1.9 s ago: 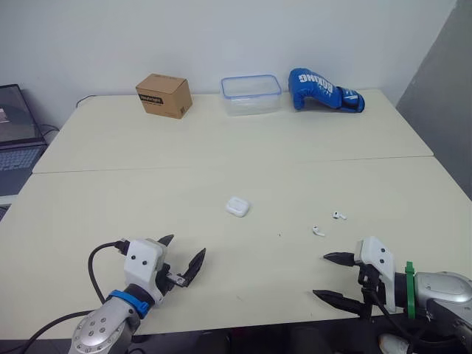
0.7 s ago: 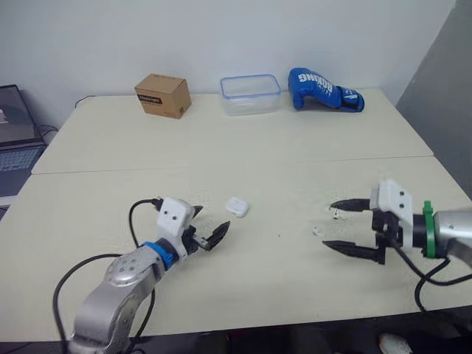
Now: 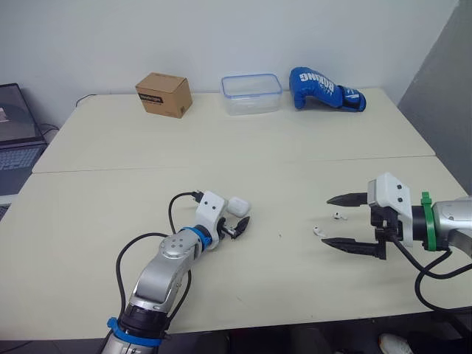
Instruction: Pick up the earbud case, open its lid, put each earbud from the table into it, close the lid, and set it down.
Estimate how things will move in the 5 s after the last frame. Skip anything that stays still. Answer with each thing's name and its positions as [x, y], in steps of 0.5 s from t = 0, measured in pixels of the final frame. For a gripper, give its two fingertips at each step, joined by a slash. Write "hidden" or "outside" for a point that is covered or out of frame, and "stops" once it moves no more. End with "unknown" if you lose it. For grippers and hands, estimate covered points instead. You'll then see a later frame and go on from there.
white earbud case: [237, 206] [237, 206] [239, 206] [239, 181] [254, 160] [272, 166] [282, 170] [282, 168] [281, 168] [285, 179] [285, 192]
left gripper: [225, 206]/[250, 216] [228, 204]/[253, 214] [230, 201]/[249, 209] [233, 171]/[249, 191] [251, 145]/[263, 174] [272, 150]/[277, 182] [285, 153]/[286, 187] [285, 150]/[286, 185] [282, 148]/[284, 192] [256, 162]/[261, 204] [260, 174]/[264, 211]
right gripper: [326, 202]/[321, 240] [336, 195]/[327, 230] [336, 201]/[328, 236] [318, 193]/[310, 218] [298, 181]/[290, 194] [284, 177]/[277, 184] [276, 174]/[268, 178] [277, 173]/[270, 175] [277, 172]/[270, 175] [281, 181]/[275, 189] [286, 188]/[279, 203]

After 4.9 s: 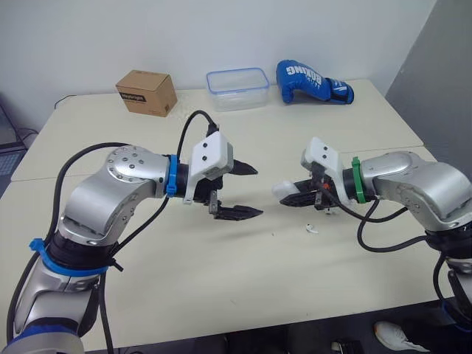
white earbud case: [285, 192] [284, 194] [282, 196] [278, 197] [278, 197] [279, 196] [270, 187] [257, 183] [251, 179] stops
left gripper: [258, 173]/[263, 212] [266, 181]/[269, 210] [272, 185]/[275, 210] [275, 187]/[277, 209] [275, 188]/[277, 205] [274, 189]/[277, 204] [263, 180]/[269, 195] [250, 178]/[257, 191] [244, 177]/[252, 188] stops
right gripper: [286, 188]/[279, 202] [285, 189]/[279, 205] [282, 189]/[277, 206] [278, 189]/[275, 206] [278, 188]/[275, 206] [279, 188]/[275, 206] [276, 177]/[274, 204] [269, 163]/[267, 190] [262, 160]/[258, 185] [259, 161]/[254, 185] [258, 160]/[251, 183]

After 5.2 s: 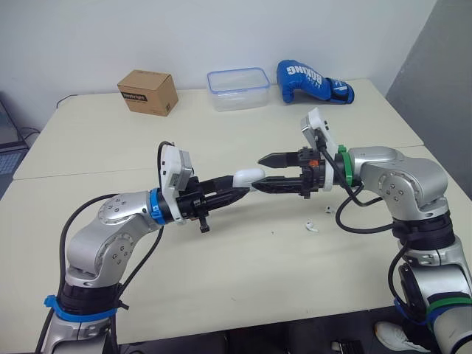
white earbud case: [249, 179] [243, 176] [250, 181] [248, 176] [246, 171] stops
left gripper: [242, 179]/[250, 190] [237, 176]/[246, 186] [243, 184]/[251, 195] [241, 179]/[250, 189] [239, 174]/[248, 183] [237, 168]/[246, 178] stops
right gripper: [257, 162]/[251, 184] [255, 159]/[248, 179] [255, 145]/[246, 161] [273, 167]/[267, 186] [291, 189]/[288, 210] [308, 212]/[308, 234] [307, 217]/[308, 234] [305, 223]/[308, 234] [308, 226]/[308, 230] [312, 227]/[313, 232] [317, 227]/[321, 244]

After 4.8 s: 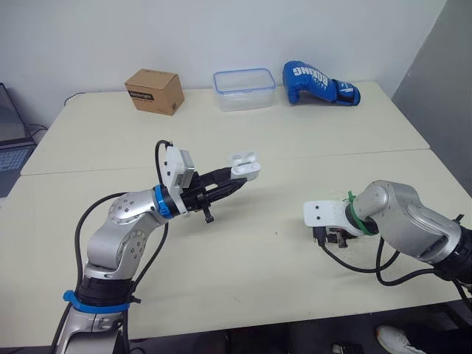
white earbud case: [245, 167] [245, 167] [244, 168] [243, 170] [243, 170] [243, 171] [243, 172] [241, 169] [240, 164] [244, 148] [252, 144]
white earbud: hidden hidden hidden hidden hidden hidden hidden hidden [307, 183] [288, 137] [267, 135]
left gripper: [239, 170]/[247, 179] [239, 170]/[247, 180] [238, 172]/[247, 181] [237, 173]/[246, 182] [237, 173]/[246, 182] [237, 175]/[245, 184] [237, 175]/[245, 184] [236, 172]/[244, 181] [235, 167]/[243, 175] [239, 151]/[248, 159] [247, 147]/[256, 156]
right gripper: [316, 232]/[318, 237] [318, 220]/[324, 254] [317, 220]/[324, 255] [317, 220]/[324, 254] [317, 219]/[324, 251] [319, 225]/[324, 246] [318, 232]/[320, 237] [313, 210]/[313, 215] [305, 182]/[303, 187] [287, 136]/[281, 139] [266, 133]/[260, 136]

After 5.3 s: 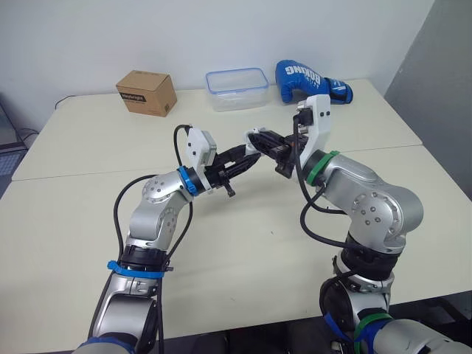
white earbud case: [257, 142] [257, 140] [258, 139] [259, 140] [252, 148] [249, 154] stops
white earbud: [255, 134] [255, 136] [254, 138] [254, 141] [247, 149] [243, 156] [242, 158] stops
left gripper: [251, 145]/[261, 154] [251, 144]/[261, 153] [251, 143]/[261, 152] [252, 144]/[262, 152] [246, 151]/[255, 160] [242, 157]/[251, 167] [241, 159]/[250, 168] stops
right gripper: [254, 132]/[248, 135] [260, 132]/[245, 137] [266, 131]/[242, 139] [288, 135]/[269, 155] [322, 171]/[318, 200] [325, 195]/[327, 220] [325, 204]/[327, 222] [325, 209]/[327, 220] [325, 213]/[327, 222] [324, 218]/[326, 227] [322, 222]/[325, 231]

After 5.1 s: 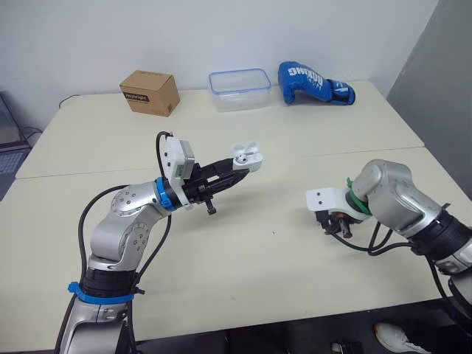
white earbud case: [247, 157] [247, 157] [247, 157] [247, 157] [246, 154] [247, 150] [250, 148] stops
white earbud: [241, 159] [242, 159] [242, 159] [242, 159] [241, 155] [242, 151] [245, 149] stops
white earbud: hidden hidden hidden [313, 207] [306, 171] [289, 142] [266, 132] [262, 133] [262, 135] [261, 138] [258, 143]
left gripper: [240, 160]/[249, 170] [241, 160]/[250, 170] [241, 160]/[250, 170] [241, 160]/[250, 170] [240, 156]/[249, 166] [241, 153]/[249, 162] [243, 150]/[252, 159] stops
right gripper: [322, 223]/[325, 232] [322, 221]/[325, 237] [320, 222]/[323, 233] [315, 212]/[315, 217] [306, 170]/[302, 174] [288, 139]/[282, 144] [266, 127]/[259, 133] [262, 127]/[255, 135] [262, 129]/[255, 136] [266, 127]/[254, 138] [271, 124]/[252, 142]

